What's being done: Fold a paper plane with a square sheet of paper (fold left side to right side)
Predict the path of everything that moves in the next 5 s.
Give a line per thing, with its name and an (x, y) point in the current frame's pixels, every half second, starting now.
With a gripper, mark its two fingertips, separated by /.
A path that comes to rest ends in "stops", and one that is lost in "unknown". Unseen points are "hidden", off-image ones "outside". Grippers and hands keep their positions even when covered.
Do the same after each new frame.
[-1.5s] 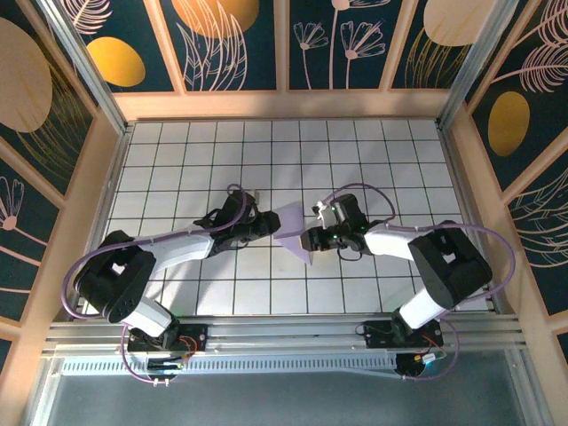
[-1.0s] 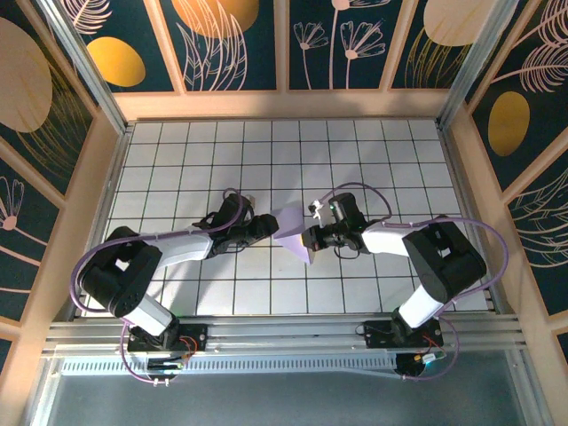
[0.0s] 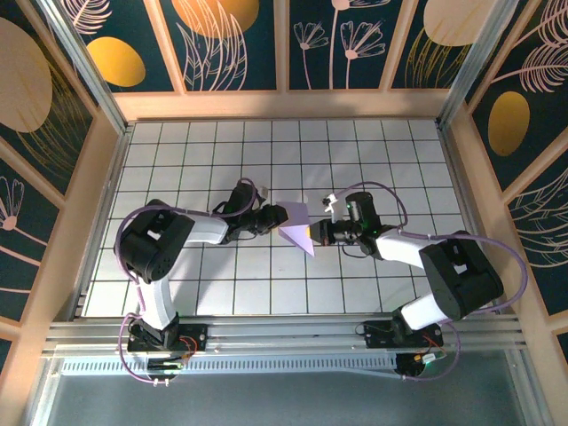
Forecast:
purple paper sheet: (294, 226) (294, 228) (294, 229) (293, 229) (293, 230) (293, 231) (292, 231) (292, 233) (294, 237) stops
robot's left gripper: (282, 221)/(287, 217) (284, 216)/(284, 216) (290, 216)/(290, 216) (291, 215)/(291, 215) (290, 215)/(290, 215) (290, 216)/(290, 216) (276, 213)/(283, 208) (254, 222)/(263, 216) (268, 236)/(276, 231) (283, 237)/(292, 233) (288, 234)/(297, 230)
robot's right gripper: (307, 231)/(307, 231) (317, 226)/(325, 225) (303, 244)/(321, 238) (298, 249)/(313, 242) (304, 250)/(314, 246) (306, 250)/(310, 249) (309, 250)/(309, 250) (306, 250)/(306, 250) (303, 258)/(304, 258) stops

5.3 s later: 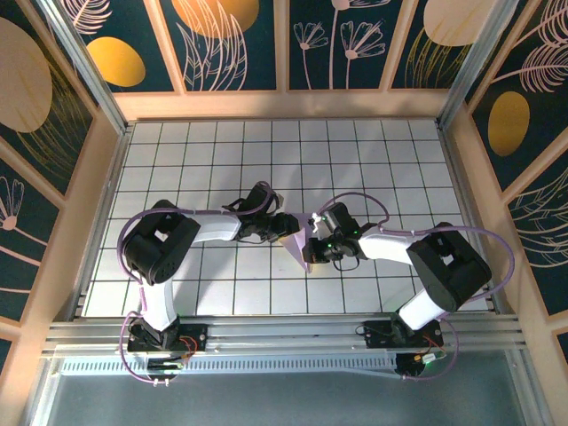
robot's right gripper: (304, 257)/(304, 257) (306, 239)/(313, 239) (303, 241)/(309, 243) (300, 235)/(303, 236) (304, 238)/(304, 238) (309, 239)/(309, 239) stops

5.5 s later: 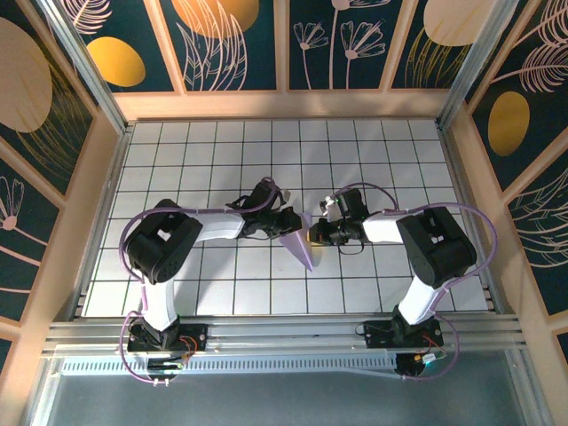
robot's right gripper: (309, 239)/(309, 239) (309, 239)/(309, 239) (309, 239)/(309, 239) (310, 230)/(314, 231) (310, 247)/(310, 247) (304, 262)/(304, 263) stops

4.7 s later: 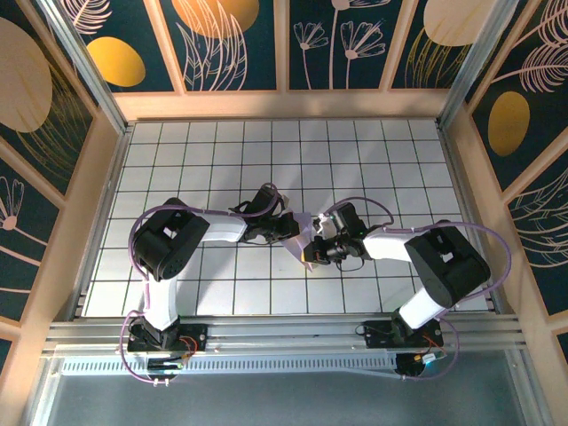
robot's right gripper: (303, 259)/(303, 259) (303, 262)/(304, 262) (303, 263)/(303, 263) (305, 263)/(305, 263) (305, 264)/(305, 264) (306, 265)/(306, 265) (307, 267)/(307, 267) (308, 269)/(308, 269) (309, 270)/(309, 270) (313, 271)/(313, 271) (305, 255)/(305, 255)

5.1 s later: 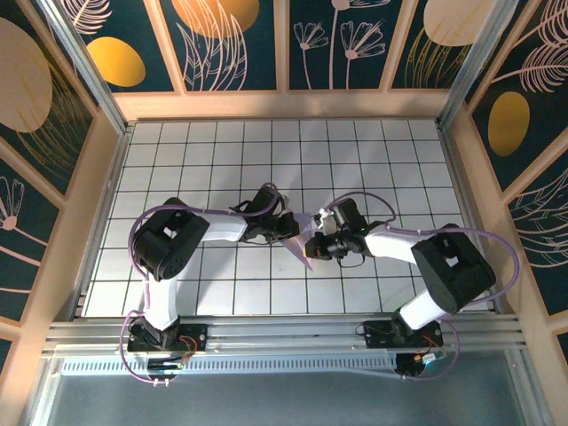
robot's left gripper: (297, 233)/(297, 233) (297, 233)/(297, 233) (297, 232)/(298, 232) (291, 233)/(291, 233) (300, 241)/(300, 241) (300, 238)/(300, 238) (294, 225)/(294, 225) (292, 216)/(292, 216) (277, 194)/(277, 194) (275, 209)/(275, 209) (295, 207)/(295, 207)

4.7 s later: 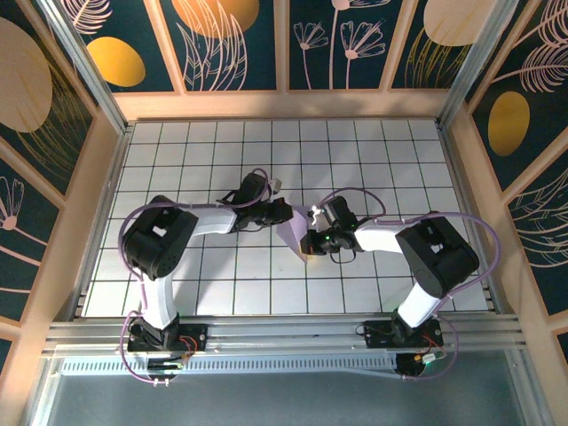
robot's left gripper: (291, 214)/(291, 214) (292, 207)/(292, 207) (289, 203)/(289, 202) (279, 211)/(279, 211) (294, 223)/(294, 223) stops
robot's right gripper: (302, 250)/(302, 250) (302, 251)/(302, 251) (302, 251)/(302, 251) (303, 251)/(303, 251) (302, 251)/(303, 251) (303, 252)/(303, 252) (296, 241)/(296, 241) (293, 236)/(293, 236) (293, 240)/(294, 240) (296, 248)/(296, 248) (297, 254)/(298, 254)

